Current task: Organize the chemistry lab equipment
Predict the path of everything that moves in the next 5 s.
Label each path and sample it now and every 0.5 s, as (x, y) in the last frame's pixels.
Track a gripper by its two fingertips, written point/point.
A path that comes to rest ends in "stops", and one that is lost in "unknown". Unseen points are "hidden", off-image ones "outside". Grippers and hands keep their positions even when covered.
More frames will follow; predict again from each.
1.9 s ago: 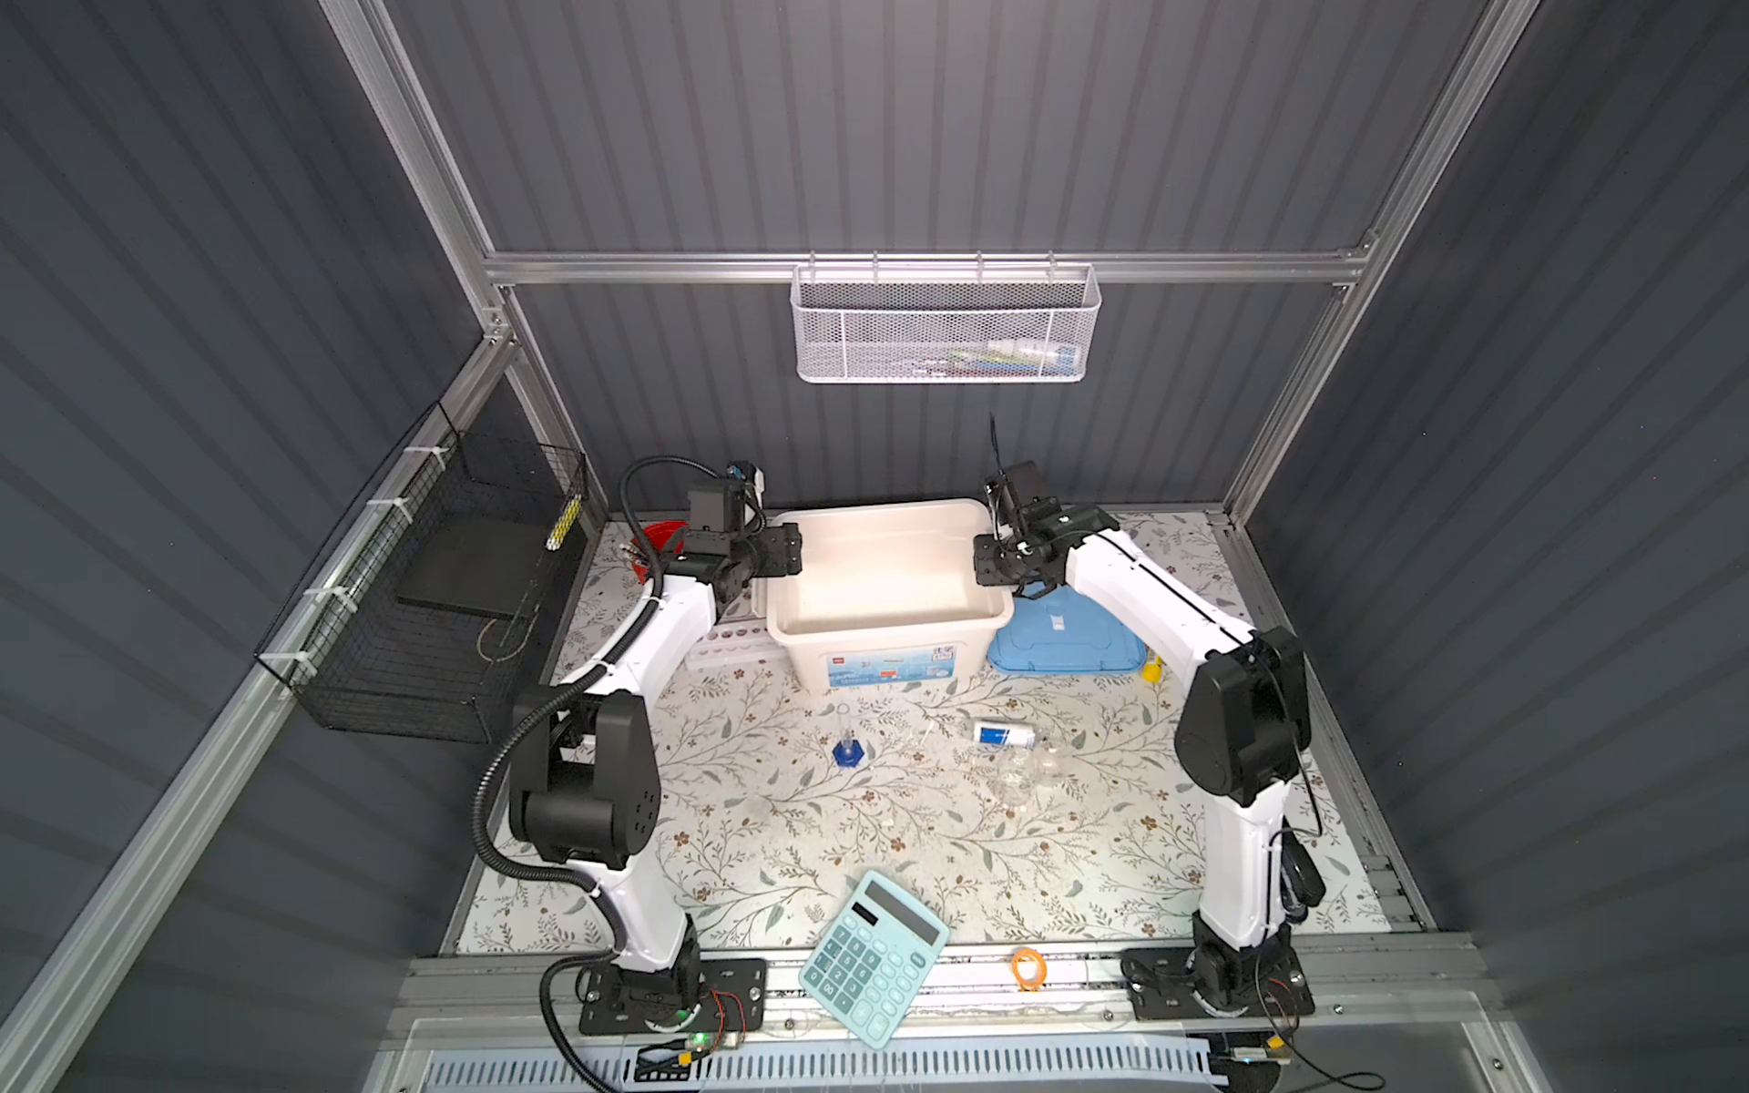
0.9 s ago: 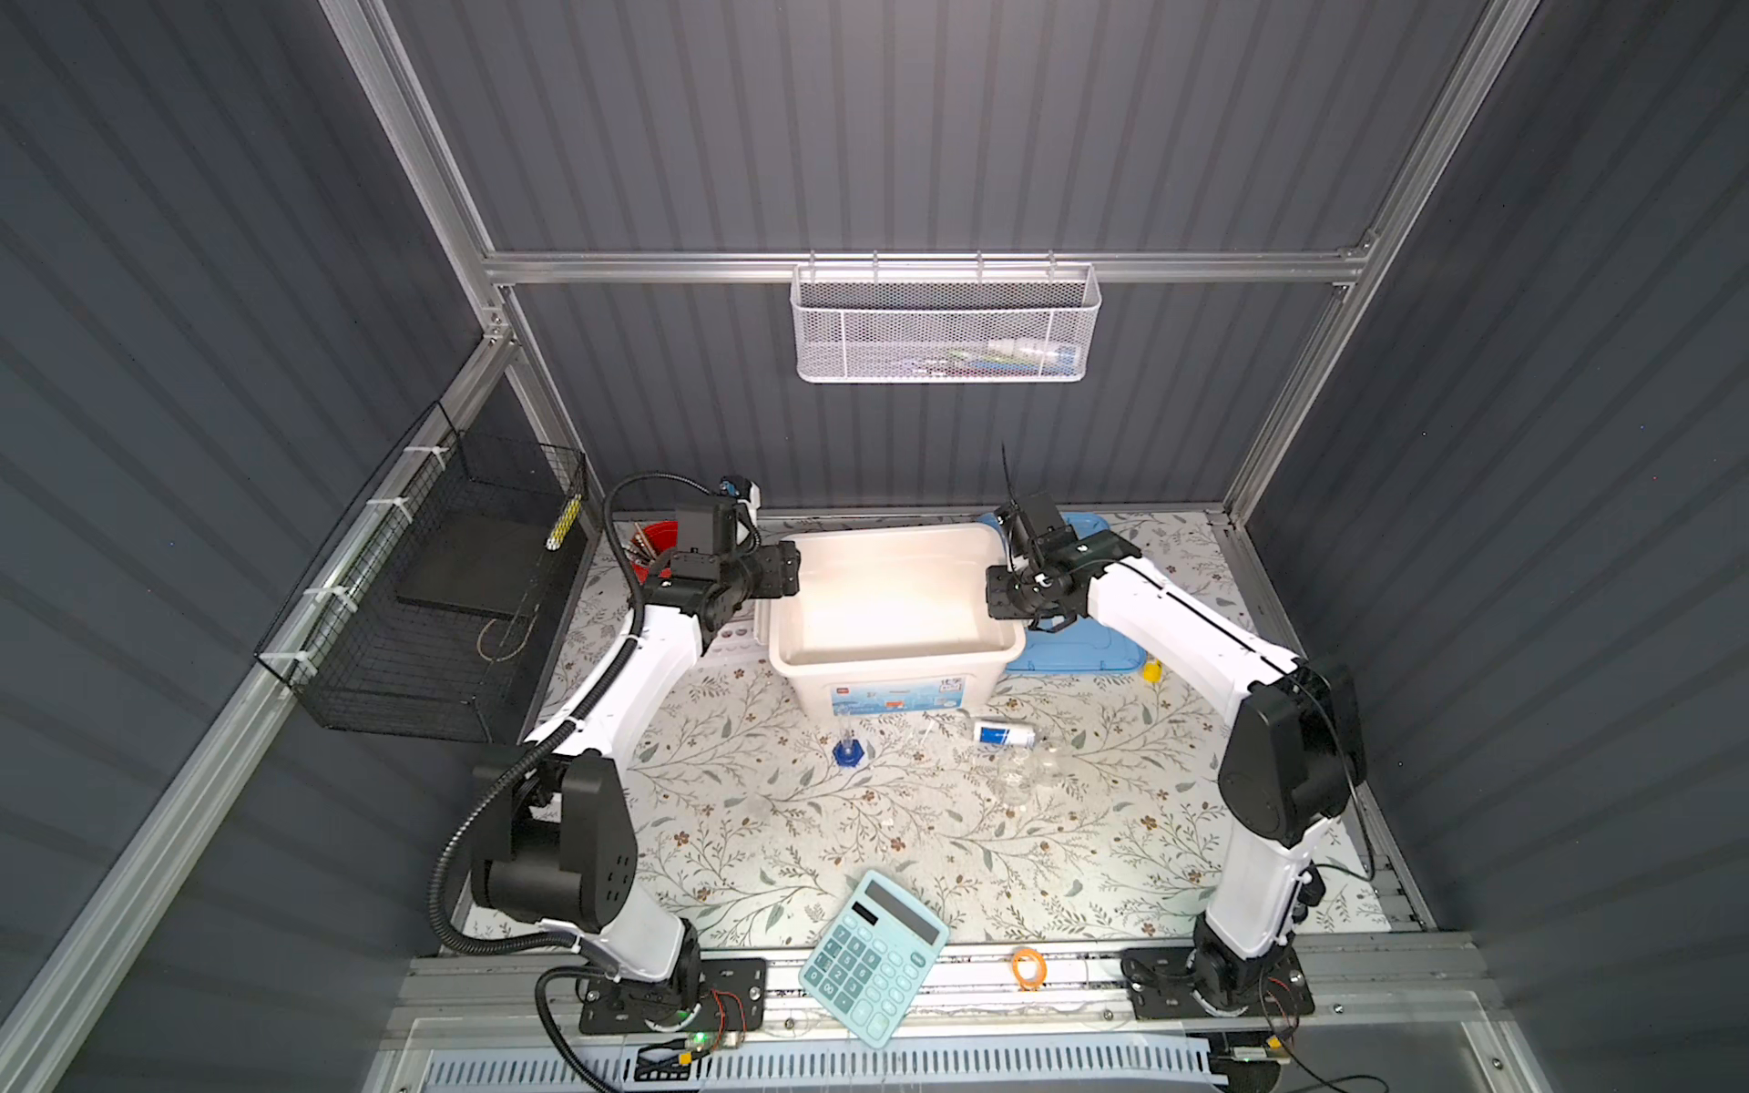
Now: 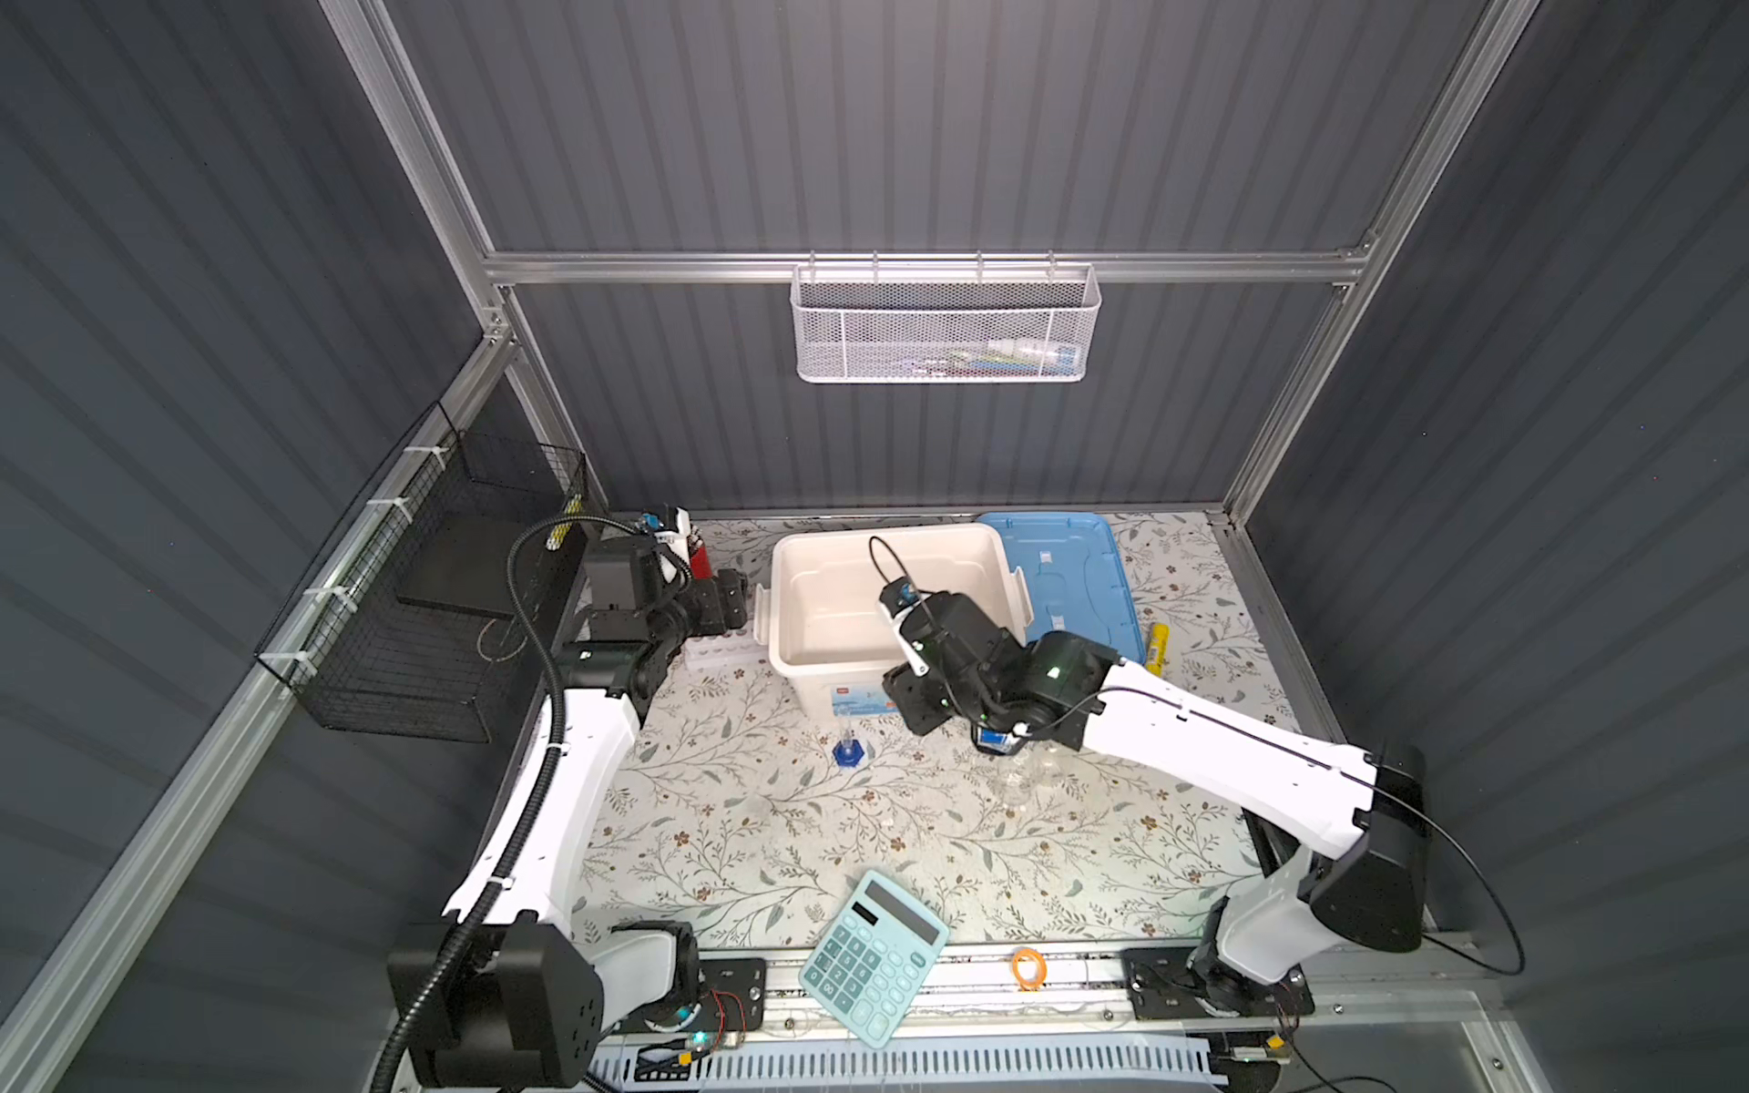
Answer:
graduated cylinder with blue base: (847, 741) (847, 741) (847, 741) hidden hidden hidden hidden hidden (869, 705) (905, 641) (936, 593)
left gripper: (738, 618)/(752, 601) (733, 641)/(745, 618) (730, 656)/(741, 628) (730, 656)/(741, 628) (731, 656)/(742, 628) (732, 656)/(743, 628) (732, 656)/(743, 628) (731, 655)/(743, 628) (728, 654)/(741, 626) (724, 645)/(736, 616) (723, 639)/(734, 609)
right gripper: (888, 694)/(910, 730) (856, 737)/(879, 742) (834, 758)/(859, 745) (834, 743)/(857, 731) (834, 736)/(855, 728) (834, 730)/(853, 724) (835, 730)/(853, 724) (842, 717)/(857, 713) (855, 685)/(870, 686) (899, 607)/(912, 611) (927, 568)/(942, 570)

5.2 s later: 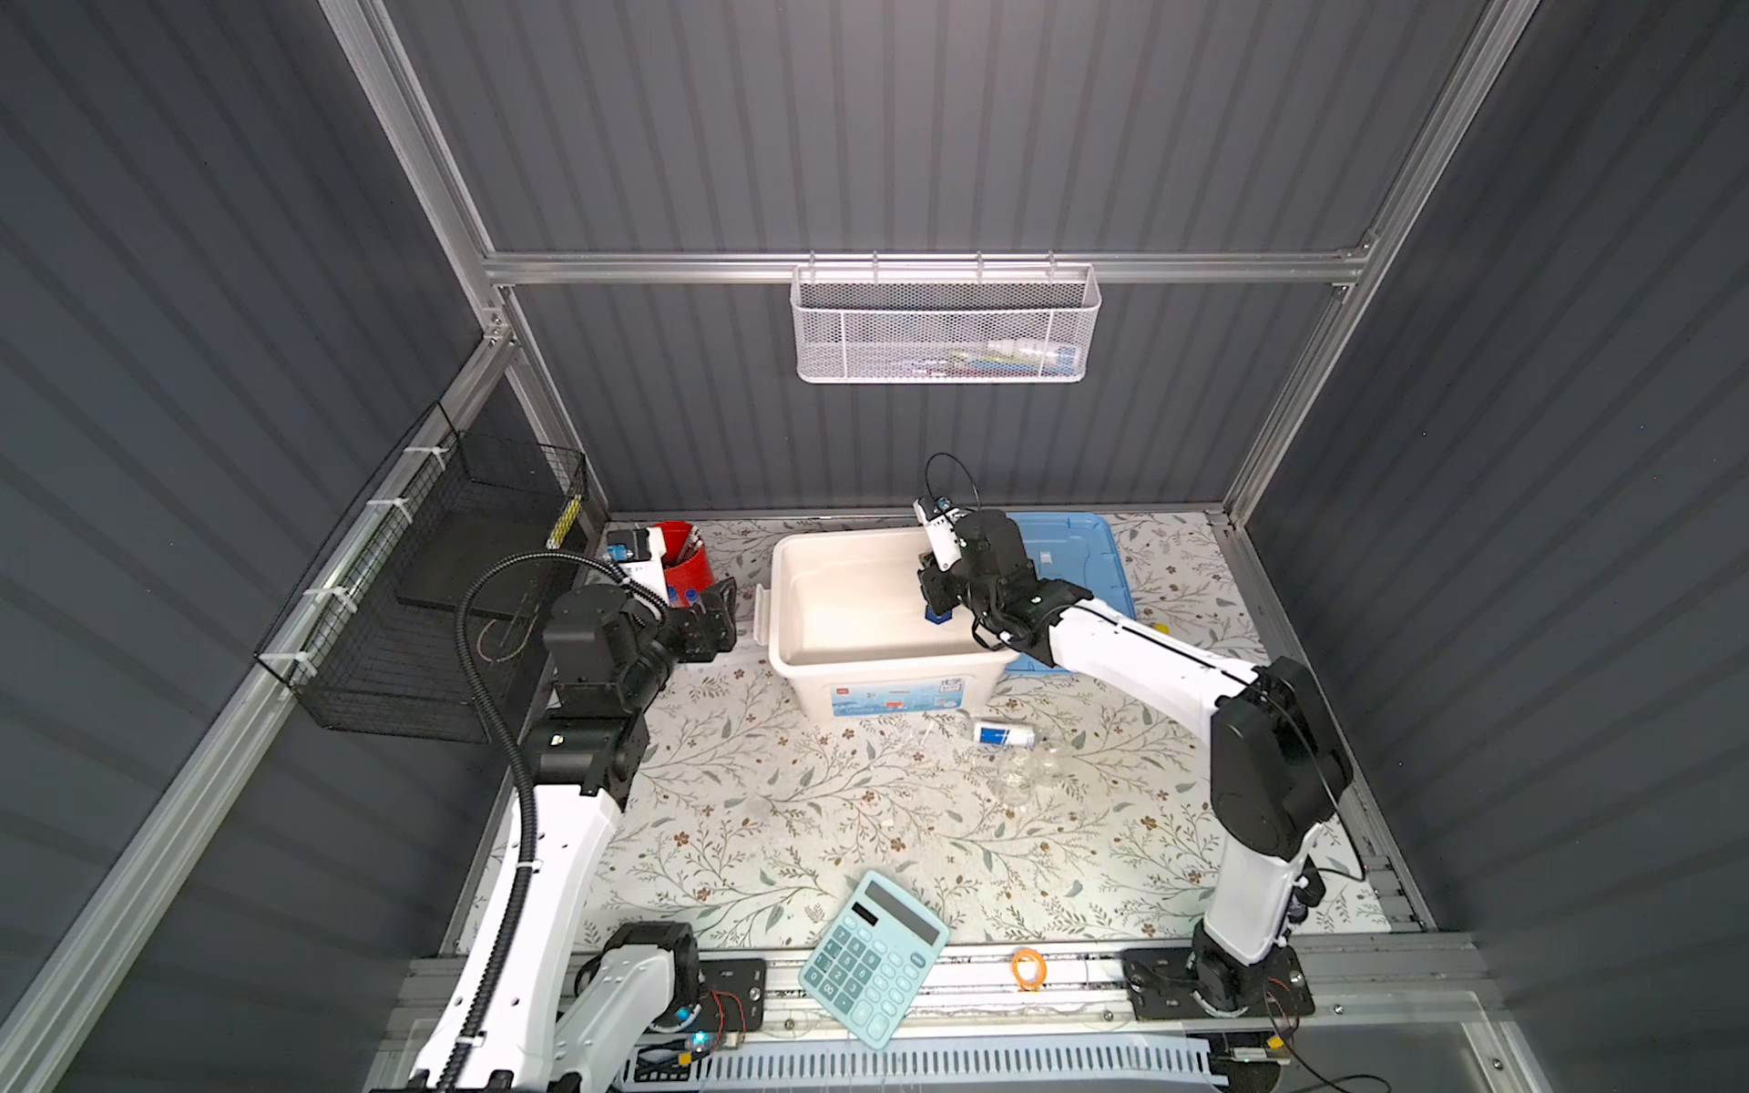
left gripper: (724, 639)/(735, 609) (727, 638)/(738, 608) (730, 637)/(741, 607) (730, 637)/(741, 607) (730, 637)/(741, 607) (728, 635)/(739, 605) (748, 640)/(762, 606) (783, 650)/(802, 609) (818, 659)/(842, 611) (904, 713)/(930, 671) (1002, 777)/(1029, 744)
right gripper: (929, 571)/(946, 571) (926, 574)/(943, 574) (924, 577)/(940, 577) (924, 579)/(940, 579) (922, 581)/(942, 576) (921, 580)/(943, 569) (947, 580)/(968, 579) (991, 581)/(1010, 602) (1035, 582)/(1052, 624) (1092, 612)/(1105, 658) (1152, 651)/(1160, 694)

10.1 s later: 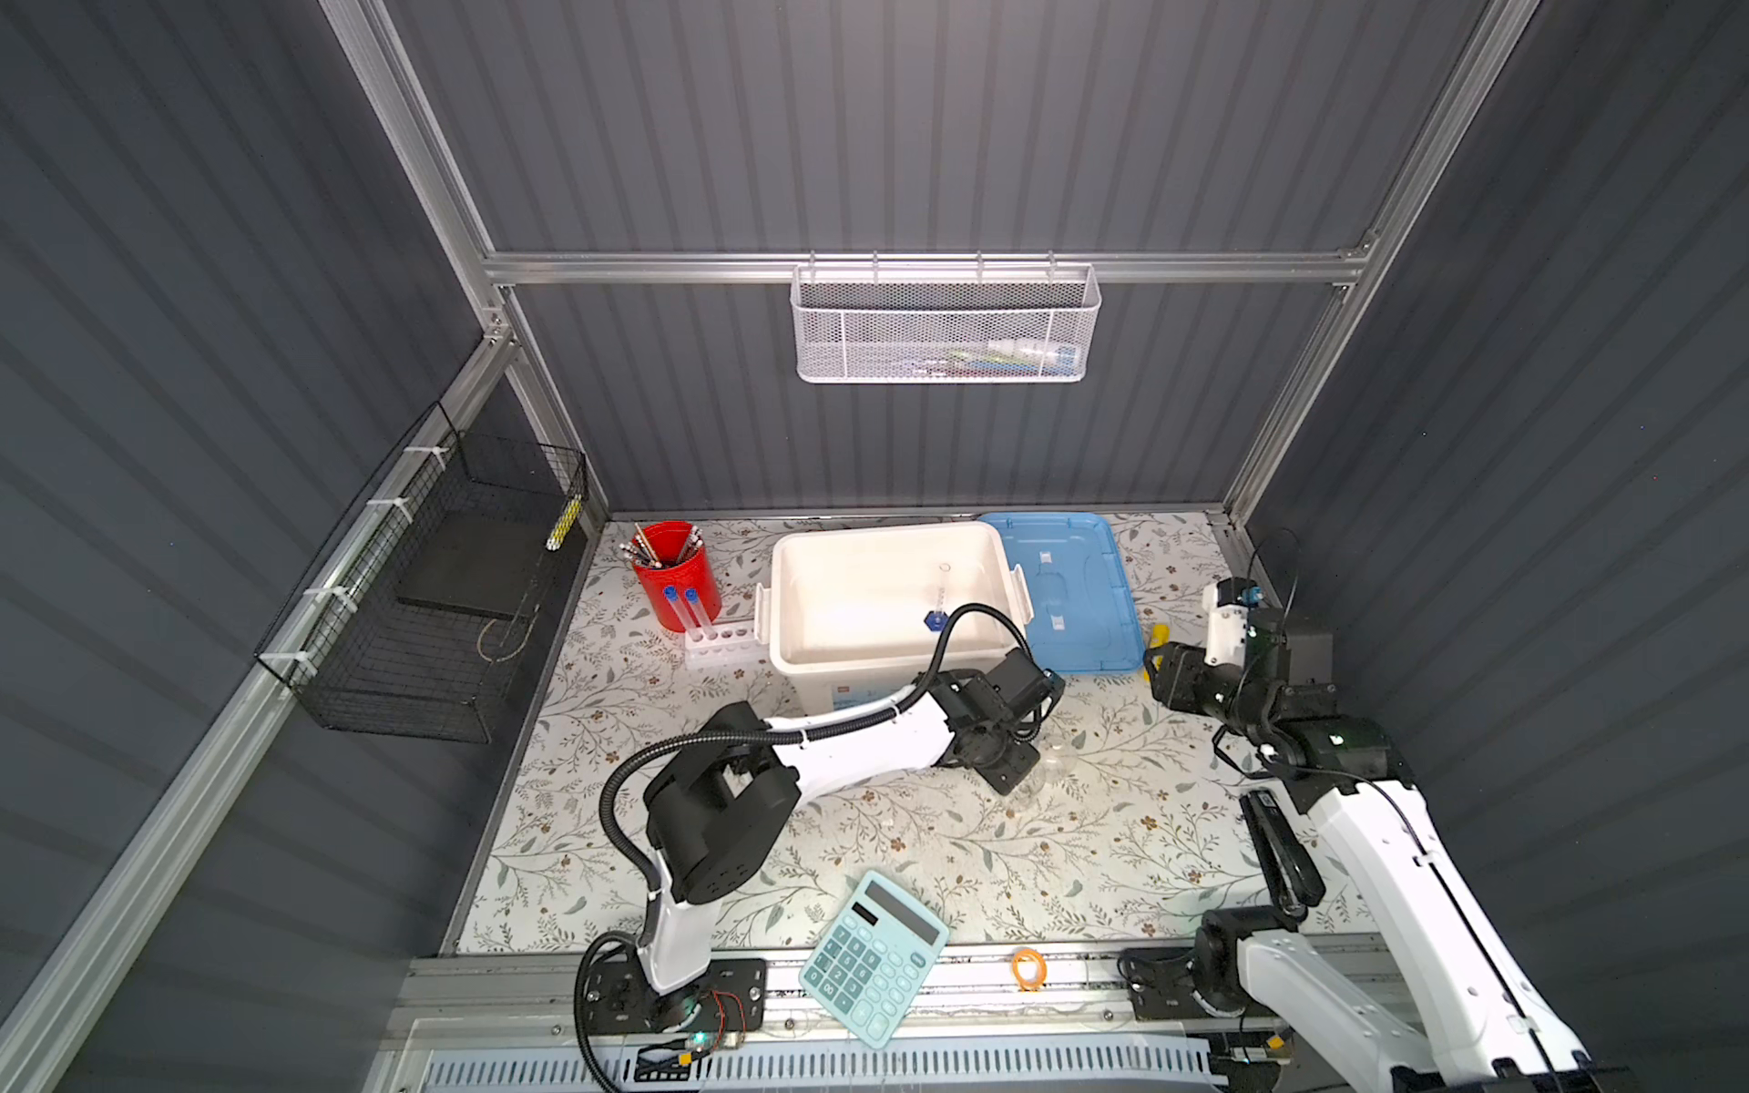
clear glass beaker: hidden hidden (1014, 776) hidden hidden (844, 567) (846, 577) (852, 598) (858, 622) stops
left gripper: (1008, 790)/(1039, 760) (1007, 791)/(1037, 763) (1002, 791)/(1033, 763) (979, 714)/(1011, 685) (907, 630)/(939, 600) (831, 585)/(861, 556) (832, 589)/(862, 564) (838, 606)/(867, 582) (844, 628)/(872, 604) stops

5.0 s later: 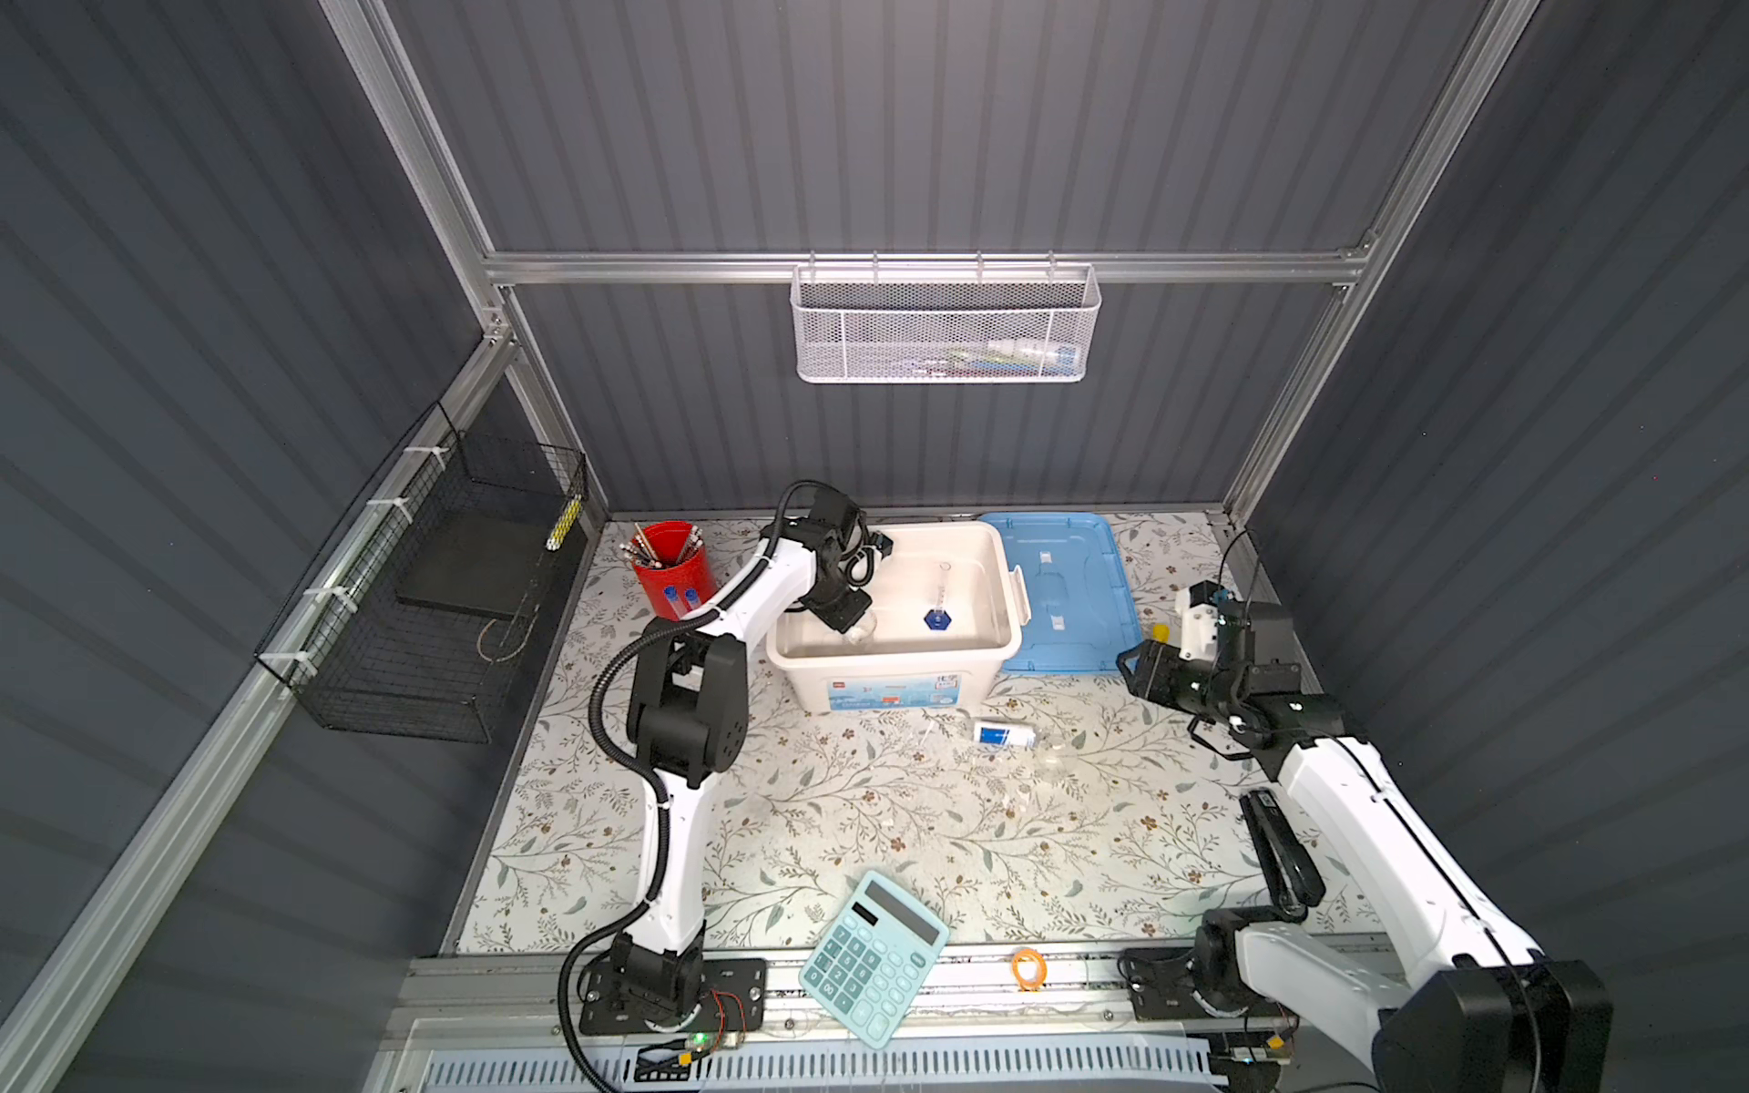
clear glass flask: (1047, 757) (1047, 757) (1047, 757) (1047, 757) (1047, 757) (1047, 757) (1047, 757) (1047, 757) (1045, 754) (1050, 725) (1060, 680)
left gripper: (842, 634)/(874, 607) (836, 619)/(869, 587) (832, 601)/(864, 567) (812, 598)/(837, 554) (779, 625)/(795, 569) (758, 631)/(774, 573) stops
right gripper: (1118, 653)/(1131, 694) (1118, 652)/(1131, 693) (1119, 654)/(1133, 693) (1106, 677)/(1116, 709) (1068, 704)/(1071, 734) (1055, 710)/(1058, 743) (1056, 713)/(1060, 746) (1053, 722)/(1057, 755) (1046, 727)/(1053, 755) (1052, 703)/(1059, 729) (1066, 659)/(1071, 686)

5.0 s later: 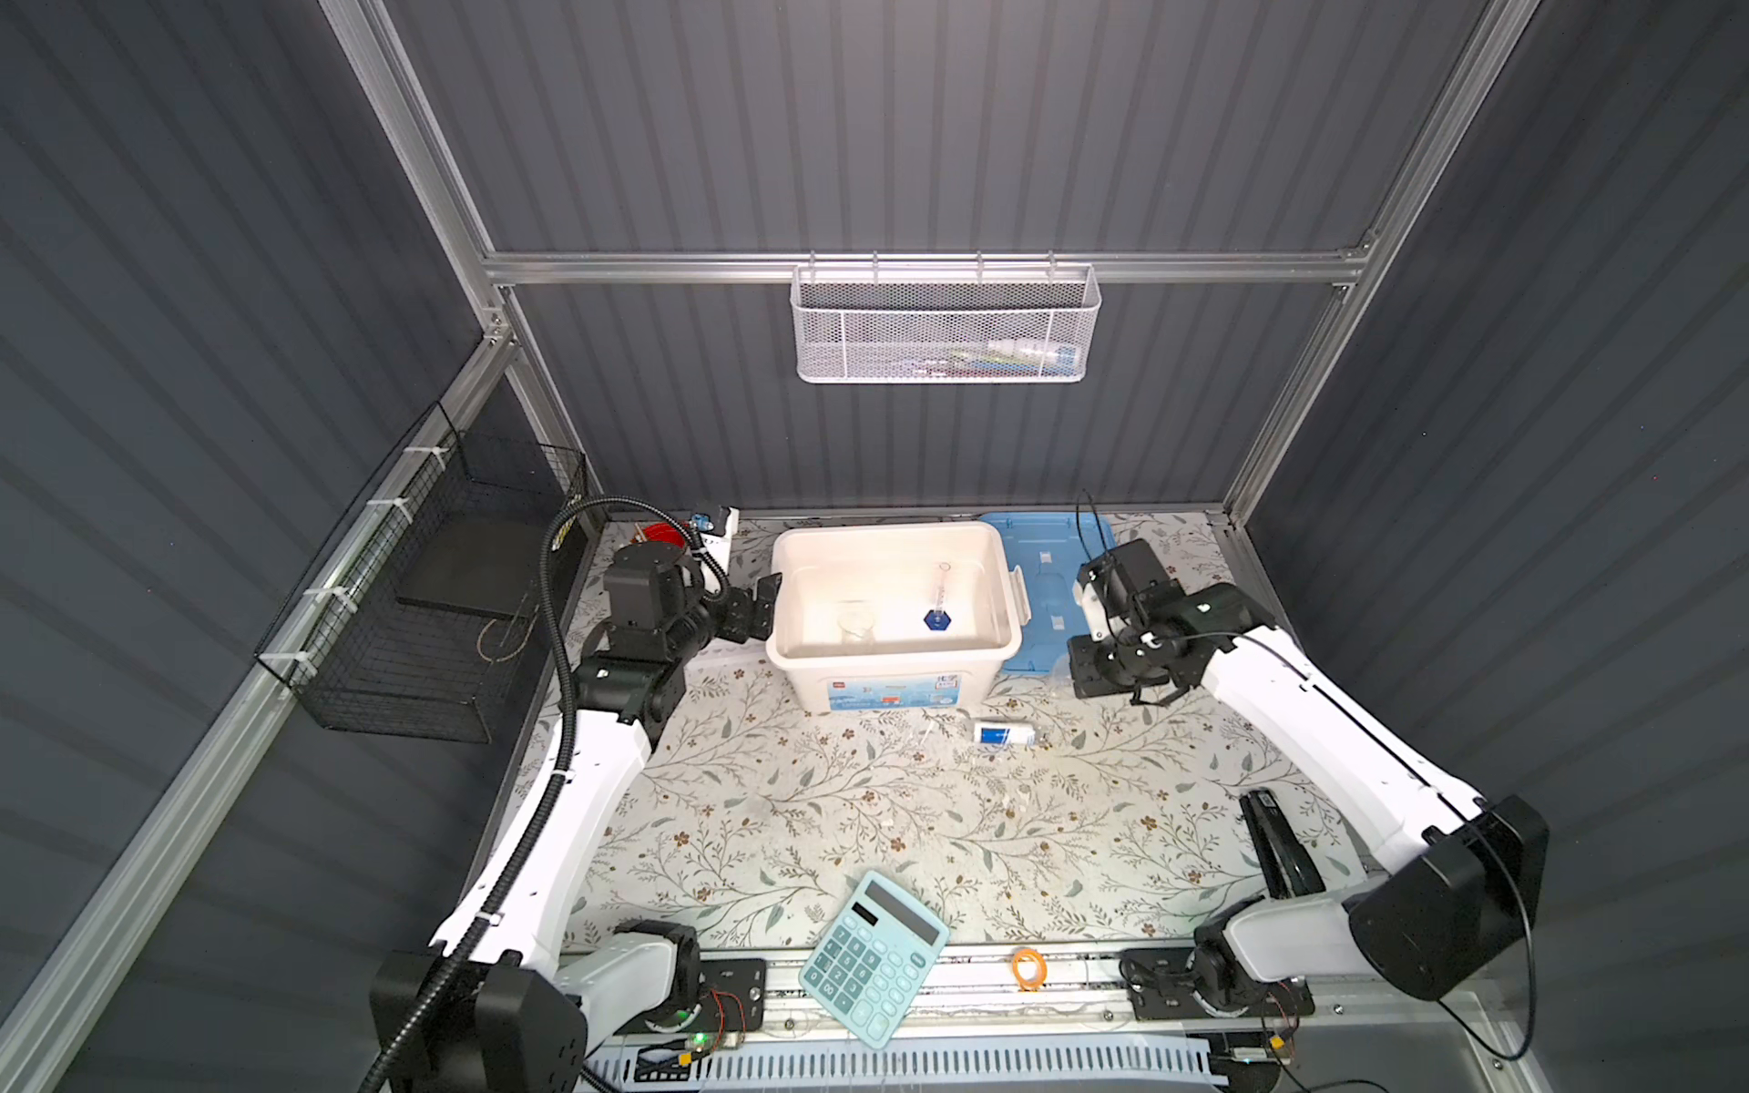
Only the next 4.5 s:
clear glass flask: (1060, 680) (1036, 590) (951, 581) (926, 610) (917, 624) stops
right gripper: (1066, 659)/(1071, 686) (1044, 568)/(1049, 596) (950, 559)/(962, 584) (919, 586)/(935, 611) (911, 600)/(930, 626) (905, 605)/(925, 632) stops

